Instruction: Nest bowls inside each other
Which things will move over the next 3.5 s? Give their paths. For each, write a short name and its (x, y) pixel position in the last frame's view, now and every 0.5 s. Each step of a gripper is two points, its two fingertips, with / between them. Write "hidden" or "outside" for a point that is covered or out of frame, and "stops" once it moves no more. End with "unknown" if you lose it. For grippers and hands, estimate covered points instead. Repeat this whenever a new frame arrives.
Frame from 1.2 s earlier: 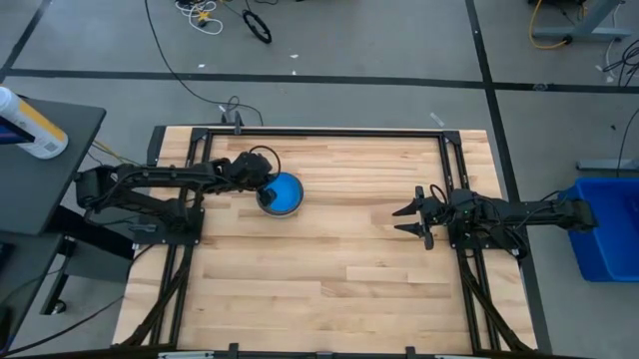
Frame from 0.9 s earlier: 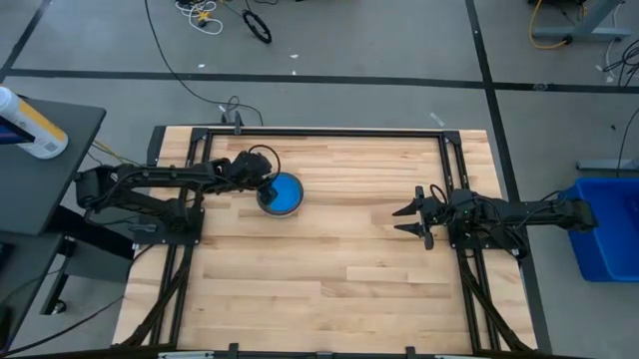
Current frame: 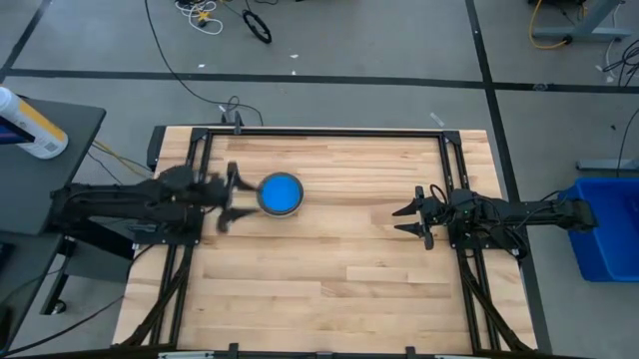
robot's left gripper: (264, 188)/(262, 206) (253, 217)/(247, 233) (249, 224)/(242, 240) (252, 225)/(245, 241) (254, 219)/(249, 235) stops
robot's right gripper: (394, 227)/(392, 215) (394, 227)/(392, 216) (407, 241)/(401, 228) (403, 222)/(400, 209) stops

